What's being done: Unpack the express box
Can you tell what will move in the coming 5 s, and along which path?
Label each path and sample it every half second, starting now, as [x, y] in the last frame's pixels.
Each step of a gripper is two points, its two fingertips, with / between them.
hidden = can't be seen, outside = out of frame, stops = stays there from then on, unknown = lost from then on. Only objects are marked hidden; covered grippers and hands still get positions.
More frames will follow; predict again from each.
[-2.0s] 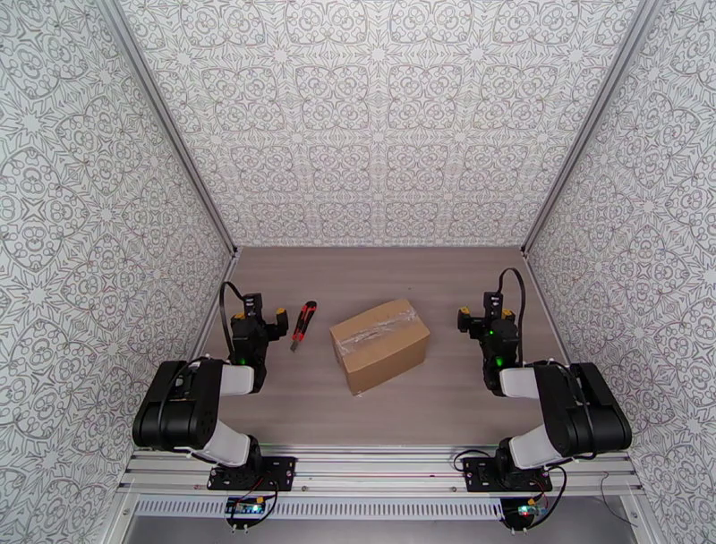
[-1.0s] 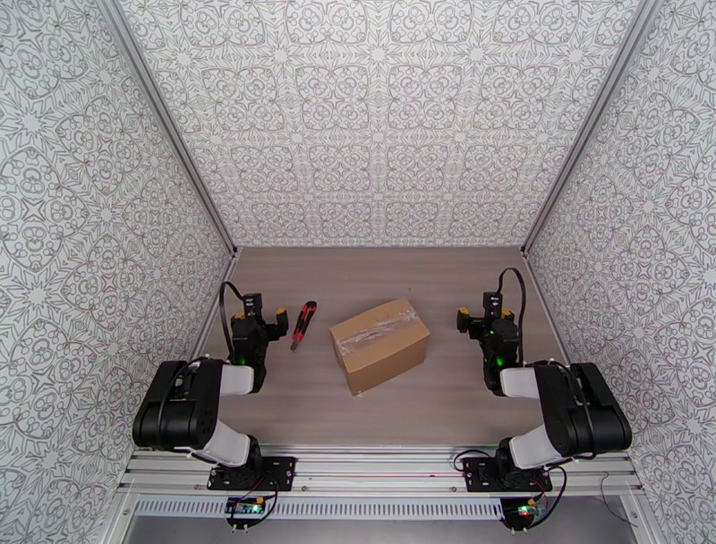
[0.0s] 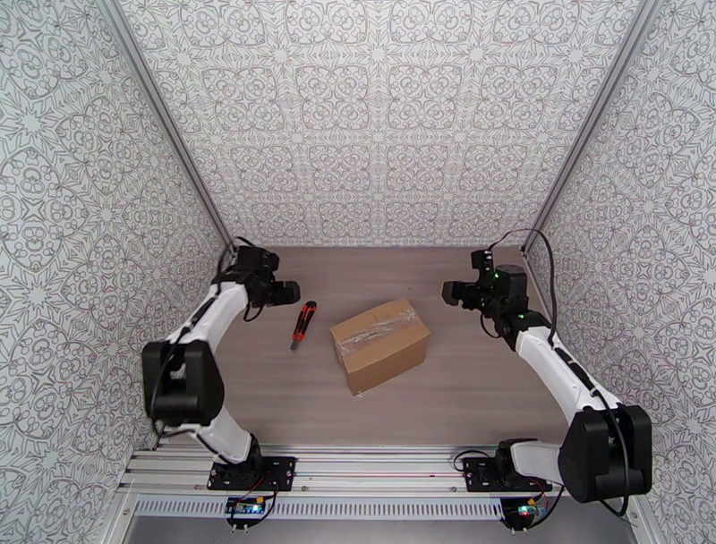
red and black utility knife: [303, 324] [303, 324] [303, 324] [302, 324] [304, 311] [318, 250] [371, 222] [399, 232] [414, 242] [418, 243] [420, 245]
left gripper: [264, 293]/[295, 290] [280, 322]/[310, 317] [284, 325]/[311, 325] [288, 326]/[307, 327] [294, 315]/[308, 316] [312, 249]/[324, 253] [363, 224]/[375, 229] [390, 233]/[400, 241] [402, 242]/[411, 250] [405, 244]/[414, 251] [406, 247]/[414, 255]
right gripper: [446, 289]/[480, 283] [433, 296]/[461, 287] [428, 298]/[454, 289] [429, 296]/[455, 288] [428, 288]/[455, 281] [421, 249]/[446, 247] [409, 235]/[435, 235] [410, 233]/[435, 234] [408, 238]/[433, 236] [410, 240]/[431, 237] [416, 241]/[426, 238]

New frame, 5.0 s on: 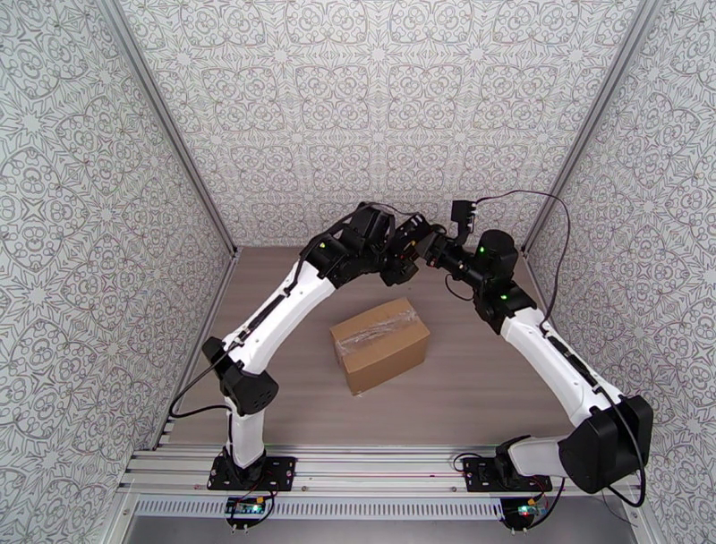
taped cardboard box: [379, 345] [379, 345] [379, 345] [379, 345] [379, 345] [379, 345] [379, 345] [379, 345] [381, 344] [391, 335] [395, 330]
red and black utility knife: [420, 245] [420, 245] [421, 244] [423, 246] [426, 247] [430, 250] [440, 257] [450, 265] [452, 285] [454, 302] [456, 283]
left gripper: [406, 247]/[414, 255] [396, 236]/[412, 264] [397, 236]/[413, 263] [398, 238]/[415, 264] [400, 239]/[418, 265] [391, 248]/[410, 272] [346, 286]/[364, 302] [301, 324]/[317, 331] [315, 332]/[327, 337] [339, 307]/[347, 312] [342, 299]/[348, 304]
right gripper: [416, 241]/[426, 238] [416, 241]/[426, 238] [416, 241]/[427, 238] [419, 243]/[429, 241] [421, 245]/[431, 244] [425, 249]/[435, 248] [435, 255]/[445, 255] [444, 262]/[456, 263] [446, 282]/[458, 283] [447, 299]/[459, 300] [448, 277]/[460, 278]

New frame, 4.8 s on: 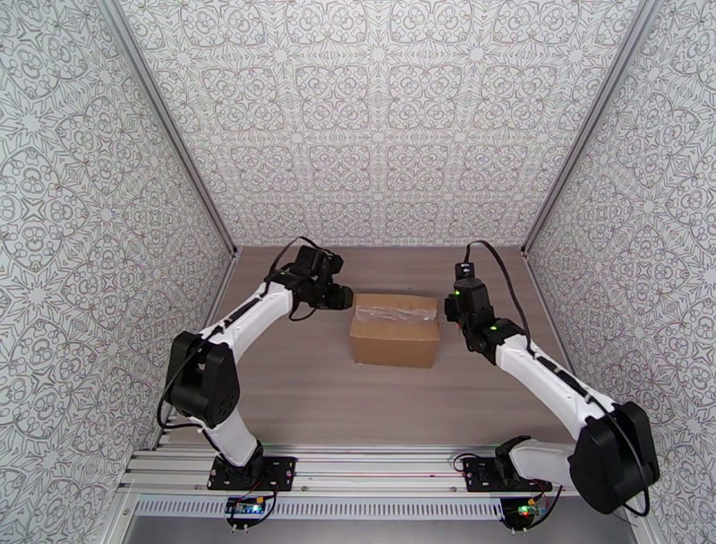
red and black utility knife: [460, 306] [450, 248] [437, 260] [425, 271] [412, 277] [394, 262] [378, 252] [372, 262] [368, 272] [365, 280] [365, 282]
left gripper: [346, 293]/[354, 298] [337, 307]/[340, 312] [344, 312]/[348, 317] [352, 316]/[357, 322] [357, 321]/[363, 326] [353, 323]/[358, 328] [345, 322]/[349, 328] [343, 318]/[347, 324] [349, 317]/[353, 322] stops
right gripper: [453, 302]/[465, 303] [440, 238]/[452, 241] [428, 250]/[440, 252] [416, 262]/[427, 263] [402, 270]/[413, 269] [384, 259]/[393, 255] [367, 251]/[375, 244] [360, 261]/[369, 253] [356, 271]/[365, 263] [352, 280]/[361, 271] [353, 281]/[362, 272]

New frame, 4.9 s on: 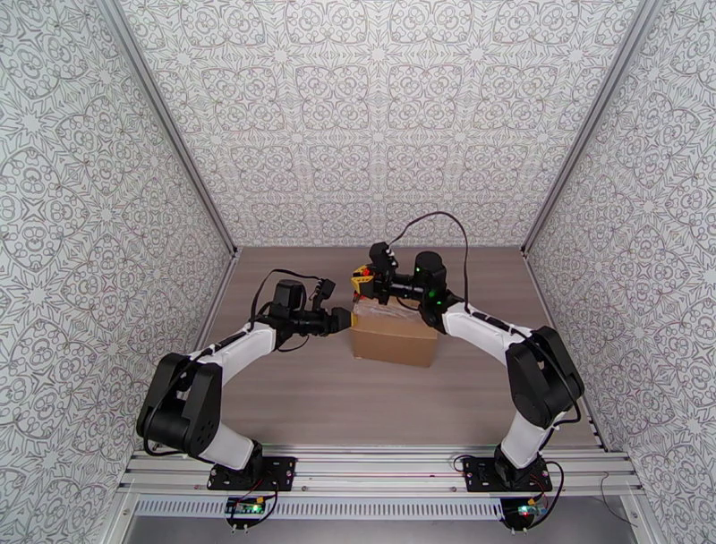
taped cardboard box: [395, 328] [395, 328] [394, 327] [394, 327] [394, 327] [394, 327] [396, 329] [397, 335] [398, 340] [400, 344] [402, 348]
red and black utility knife: [365, 282] [365, 283] [366, 284] [367, 285] [366, 287] [366, 288] [367, 289] [370, 288] [373, 288] stops
left gripper: [354, 316]/[357, 321] [354, 317]/[357, 323] [354, 319]/[357, 324] [355, 320]/[357, 326] [355, 320]/[357, 325] [355, 319]/[357, 325] [356, 318]/[358, 324] [359, 313]/[361, 318] [362, 308]/[364, 313] stops
right gripper: [352, 281]/[361, 272] [354, 281]/[363, 272] [355, 282]/[364, 273] [357, 282]/[366, 273] [355, 284]/[364, 275] [355, 284]/[364, 275] [355, 288]/[364, 278] [359, 288]/[367, 278] [363, 288]/[371, 278] [366, 288]/[374, 278] [369, 288]/[376, 278]

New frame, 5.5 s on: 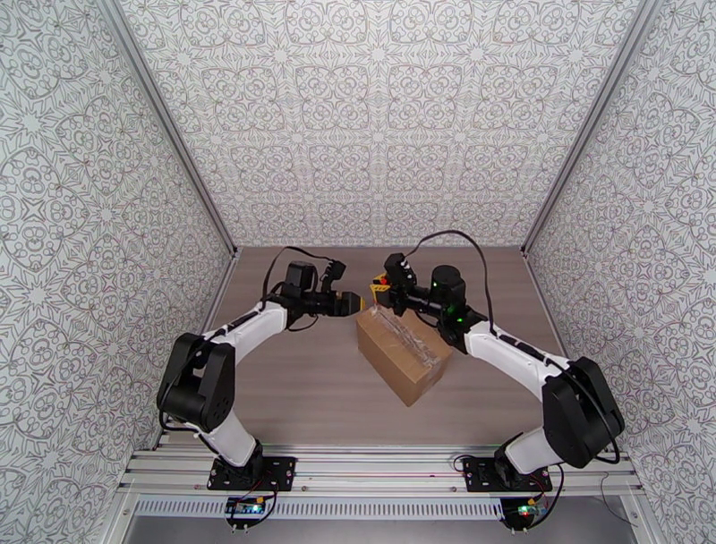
left gripper: [362, 301]/[366, 307] [360, 317]/[375, 334] [358, 331]/[384, 356] [350, 329]/[381, 350] [331, 322]/[365, 336] [345, 334]/[378, 355] [368, 348]/[402, 377] [376, 351]/[416, 386] [387, 354]/[429, 386] [398, 357]/[441, 382] [399, 354]/[443, 376]
right gripper: [371, 288]/[379, 279] [373, 286]/[382, 280] [374, 285]/[384, 281] [375, 284]/[385, 280] [369, 277]/[379, 274] [365, 273]/[377, 271] [369, 276]/[380, 274] [372, 279]/[383, 276] [375, 281]/[386, 278] stops

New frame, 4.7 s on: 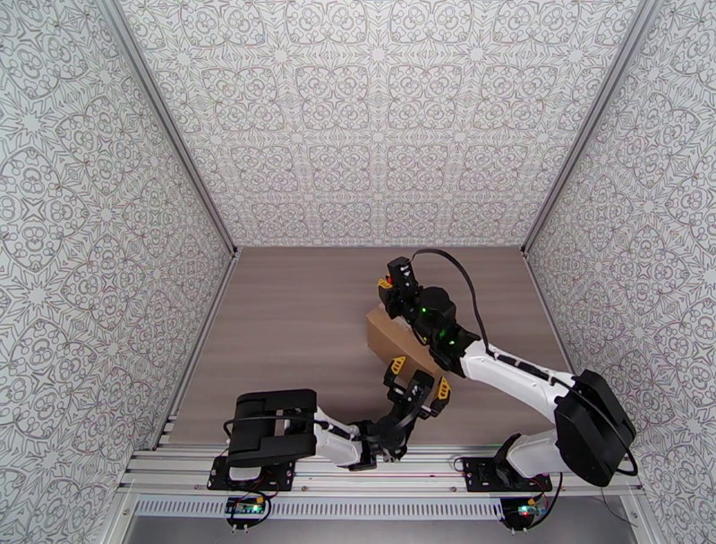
taped cardboard box: [413, 348] [412, 347] [411, 342] [405, 335] [402, 329] [399, 325] [399, 321] stops
red and black utility knife: [389, 292] [390, 291] [392, 288] [393, 283] [389, 278] [380, 273] [383, 262] [387, 256] stops
left gripper: [403, 358]/[446, 381] [396, 351]/[439, 374] [389, 344]/[426, 372] [371, 332]/[405, 363] [359, 327]/[395, 357] [352, 326]/[387, 355] [354, 306]/[385, 341] [362, 313]/[390, 349] [366, 311]/[393, 347] stops
right gripper: [379, 282]/[390, 280] [380, 282]/[391, 279] [381, 280]/[392, 277] [383, 275]/[394, 273] [379, 270]/[390, 269] [371, 265]/[383, 263] [373, 253]/[384, 252] [378, 246]/[389, 246] stops

